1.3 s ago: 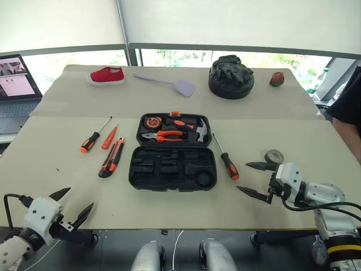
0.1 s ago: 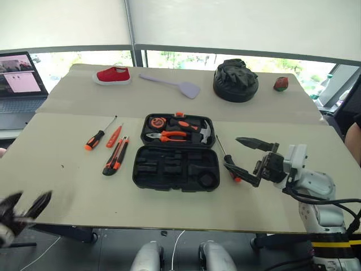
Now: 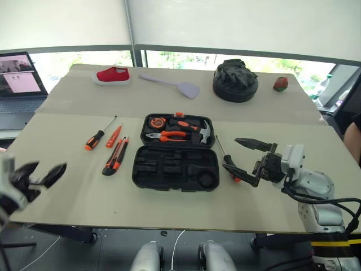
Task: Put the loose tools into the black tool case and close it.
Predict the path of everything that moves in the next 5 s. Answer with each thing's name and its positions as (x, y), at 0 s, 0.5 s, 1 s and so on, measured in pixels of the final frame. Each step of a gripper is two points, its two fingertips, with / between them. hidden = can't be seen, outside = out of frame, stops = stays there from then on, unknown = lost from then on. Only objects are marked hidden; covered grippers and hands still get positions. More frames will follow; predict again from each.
black and orange screwdriver: (97, 135) (103, 125) (110, 114) (141, 114) (152, 128) (162, 141) (171, 152) stops
left gripper: (39, 162)/(67, 164) (64, 144)/(82, 148) (88, 126)/(98, 131) (130, 115)/(132, 125) (141, 127)/(142, 135) (152, 139)/(153, 146) (160, 147)/(160, 154) (161, 138)/(164, 146) (162, 129)/(167, 138) (131, 143)/(138, 167) (137, 148)/(146, 174)
right gripper: (234, 139)/(222, 164) (237, 139)/(225, 164) (240, 139)/(227, 165) (245, 143)/(235, 171) (240, 142)/(230, 169) (234, 142)/(225, 167) (230, 141)/(221, 165) (241, 148)/(230, 170) (252, 155)/(238, 174) (266, 162)/(248, 175) (250, 161)/(239, 169)

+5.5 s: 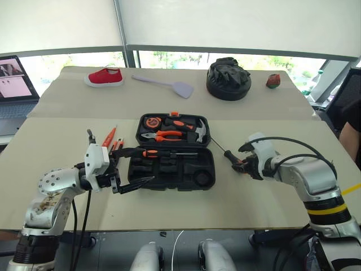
black and orange screwdriver: (231, 157) (200, 154) (184, 155) (184, 159) (183, 160) stops
left gripper: (146, 150)/(155, 177) (130, 155)/(142, 179) (120, 159)/(134, 181) (119, 161)/(133, 183) (117, 160)/(132, 182) (115, 161)/(130, 184) (97, 167)/(115, 186) (16, 202)/(45, 204) (67, 130)/(89, 133) (103, 133)/(112, 136) (107, 135)/(111, 138)
right gripper: (236, 161)/(232, 167) (210, 154)/(209, 160) (195, 153)/(195, 159) (196, 156)/(195, 162) (183, 153)/(183, 157) (174, 155)/(175, 158) (183, 148)/(182, 153) (227, 143)/(217, 164) (217, 130)/(206, 155) (211, 122)/(199, 151) (206, 115)/(195, 146)

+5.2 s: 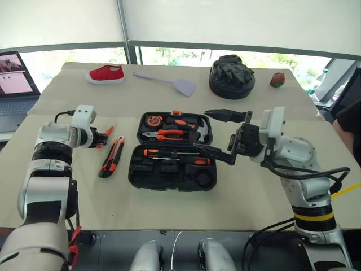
orange voltage tester pen: (105, 137) (112, 132) (151, 155) (158, 163) (158, 161) (157, 163) (159, 166) stops
left gripper: (105, 135)/(108, 139) (110, 131)/(113, 135) (144, 151)/(145, 161) (153, 160)/(154, 168) (153, 159)/(154, 166) (154, 158)/(155, 167) (162, 149)/(162, 163) (167, 158)/(165, 164) (168, 161)/(166, 165) (156, 153)/(156, 159) (31, 187)/(59, 192)
right gripper: (204, 112)/(193, 144) (204, 116)/(194, 147) (209, 149)/(205, 177) (210, 150)/(205, 177) (208, 147)/(202, 175) (206, 145)/(201, 174) (205, 147)/(200, 173) (206, 149)/(200, 175) (205, 149)/(199, 175) (208, 146)/(201, 171) (220, 145)/(211, 170)

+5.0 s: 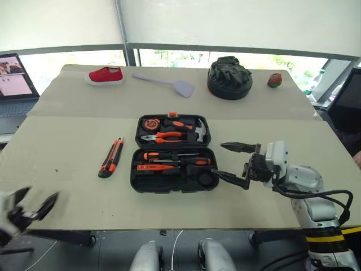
orange and black utility knife: (113, 158) (113, 158) (116, 156) (127, 156) (169, 178) (171, 179) (172, 181) stops
left gripper: (31, 187)/(59, 192) (77, 154)/(100, 157) (113, 157)/(129, 159) (123, 155)/(130, 158) (158, 173)/(159, 180) (163, 174)/(165, 183) (170, 171)/(170, 177) (178, 168)/(176, 172) (180, 181)/(180, 185) (184, 180)/(183, 184) (183, 174)/(182, 179)
right gripper: (220, 145)/(211, 170) (212, 143)/(204, 169) (207, 143)/(200, 170) (207, 142)/(200, 169) (215, 147)/(208, 175) (219, 154)/(213, 183) (219, 153)/(213, 181) stops

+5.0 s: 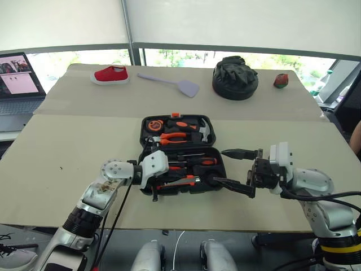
orange and black utility knife: (173, 182) (174, 183) (174, 183) (173, 183) (172, 183) (172, 183) (172, 183) (172, 183) (172, 183) (172, 185) (169, 191)
roll of black tape: hidden hidden (275, 158) (275, 158) (275, 158) (262, 158) (214, 165) (215, 176) (214, 178) (212, 179) (212, 187)
left gripper: (183, 174)/(182, 179) (179, 176)/(177, 180) (168, 170)/(168, 181) (161, 158)/(165, 185) (157, 158)/(163, 190) (157, 159)/(163, 191) (155, 165)/(160, 196) (146, 165)/(153, 195) (133, 156)/(142, 177) (127, 148)/(129, 150) (136, 152)/(139, 155)
right gripper: (221, 152)/(213, 178) (231, 153)/(222, 178) (252, 154)/(241, 176) (268, 155)/(256, 174) (274, 155)/(266, 169) (260, 157)/(257, 163) (211, 166)/(208, 174) (214, 173)/(212, 184) (218, 159)/(218, 179) (215, 140)/(214, 143) (215, 150)/(213, 155)

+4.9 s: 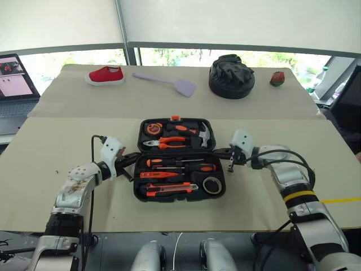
black and orange screwdriver: (172, 161) (171, 167) (171, 169) (171, 169) (169, 165) (166, 155) hidden hidden hidden hidden hidden
black and orange screwdriver: (187, 168) (186, 174) (186, 177) (186, 177) (184, 172) (182, 160) hidden hidden hidden hidden hidden
orange voltage tester pen: (160, 175) (158, 180) (157, 182) (157, 182) (156, 178) (155, 168) hidden hidden hidden hidden hidden
orange and black utility knife: (170, 190) (167, 196) (166, 199) (166, 199) (166, 194) (165, 181) hidden hidden hidden hidden hidden
roll of black tape: (212, 186) (210, 194) (210, 197) (210, 197) (209, 191) (206, 176) hidden hidden hidden hidden hidden
black tool case: (178, 160) (177, 166) (176, 168) (176, 168) (175, 161) (171, 145) (182, 177) (181, 177) (178, 175) (169, 163) (168, 159)
left gripper: (140, 153)/(142, 155) (122, 150)/(129, 153) (130, 144)/(134, 148) (142, 144)/(142, 148) (137, 142)/(138, 145) (127, 133)/(130, 136) (98, 169)/(108, 178) (122, 151)/(125, 154) (135, 155)/(136, 158) (119, 151)/(120, 153) (143, 150)/(144, 153)
right gripper: (212, 151)/(211, 154) (226, 149)/(221, 157) (219, 144)/(215, 151) (211, 144)/(210, 148) (210, 140)/(208, 144) (210, 126)/(209, 129) (233, 160)/(231, 169) (239, 193)/(238, 197) (213, 197)/(212, 200) (197, 173)/(196, 175) (196, 175)/(195, 177)

